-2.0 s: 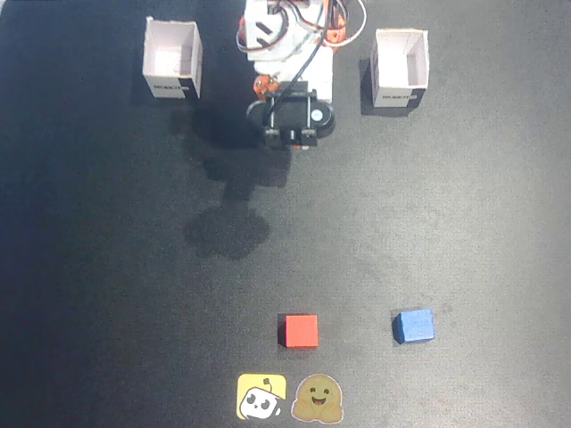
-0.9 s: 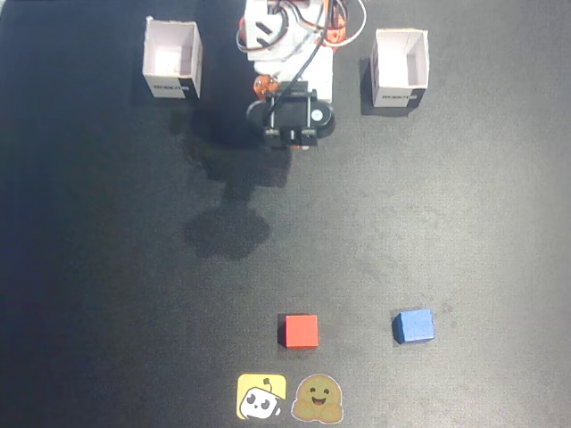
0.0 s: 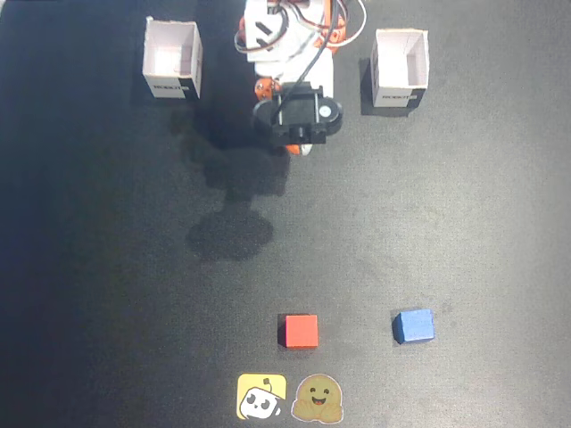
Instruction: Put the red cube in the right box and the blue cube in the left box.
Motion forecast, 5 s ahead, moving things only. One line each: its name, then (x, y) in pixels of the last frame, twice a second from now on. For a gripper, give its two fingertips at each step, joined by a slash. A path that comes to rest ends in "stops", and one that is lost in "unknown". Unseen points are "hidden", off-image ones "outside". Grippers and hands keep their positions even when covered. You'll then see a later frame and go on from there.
red cube: (302, 332) (302, 332) (302, 332) (302, 332) (302, 332) (302, 332) (302, 332) (288, 321) (255, 293) (221, 265) (185, 219)
gripper: (298, 152)/(298, 152) (293, 193)/(293, 193) (303, 249)/(288, 250) (317, 280)/(284, 282) (319, 303)/(284, 305) (320, 318)/(280, 318) (322, 324)/(283, 324) (323, 332)/(289, 331) (315, 326)/(290, 326) (260, 292)/(233, 291) (199, 221)/(173, 212)

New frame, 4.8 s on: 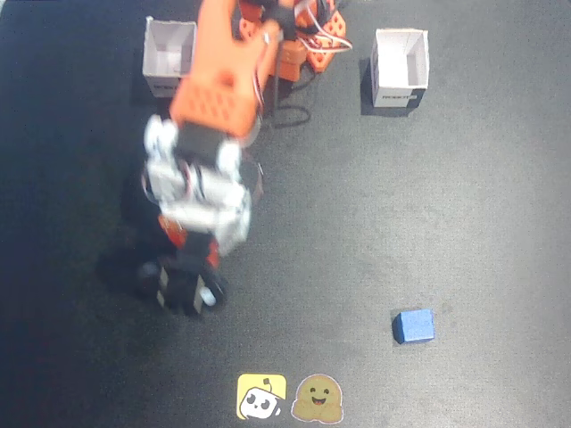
red cube: (201, 249) (161, 174) (137, 106) (152, 74) (161, 51) (166, 50) (171, 55) hidden hidden (171, 54) (171, 54)
gripper: (218, 252)/(192, 246) (174, 175)/(151, 162) (151, 115)/(134, 96) (153, 74)/(143, 51) (167, 57)/(161, 34) (167, 56)/(161, 30) (163, 54)/(161, 45) (168, 97)/(168, 97) (261, 146)/(261, 146) (316, 155)/(316, 155) (365, 207)/(361, 208)

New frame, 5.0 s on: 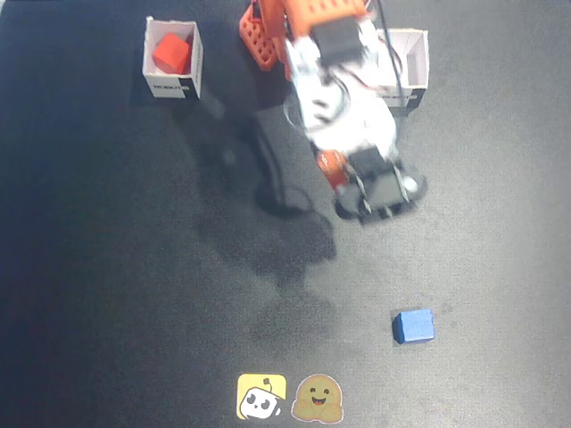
blue cube: (415, 326) (415, 326) (415, 326) (415, 326) (415, 326) (416, 325) (420, 325) (422, 316) (415, 291) (416, 255) (424, 200)
gripper: (365, 207)/(361, 208) (396, 257)/(374, 262) (419, 283)/(386, 288) (433, 302)/(394, 306) (432, 312)/(390, 315) (443, 319)/(401, 321) (441, 320)/(410, 321) (436, 313)/(411, 312) (426, 285)/(400, 286) (428, 245)/(402, 250) (430, 188)/(405, 196)

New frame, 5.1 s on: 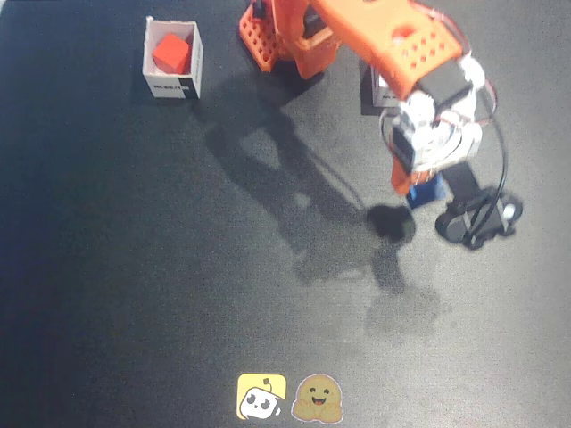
blue cube: (425, 189) (421, 134) (414, 90) (412, 60) (406, 62) (402, 71) (403, 77) hidden (403, 77) stops
gripper: (430, 175)/(406, 184) (423, 115)/(400, 128) (409, 73)/(389, 88) (408, 41)/(390, 58) (405, 39)/(388, 56) (413, 37)/(389, 63) (404, 58)/(404, 58) (379, 115)/(379, 115) (275, 145)/(275, 145) (283, 161)/(283, 161) (290, 148)/(290, 148)

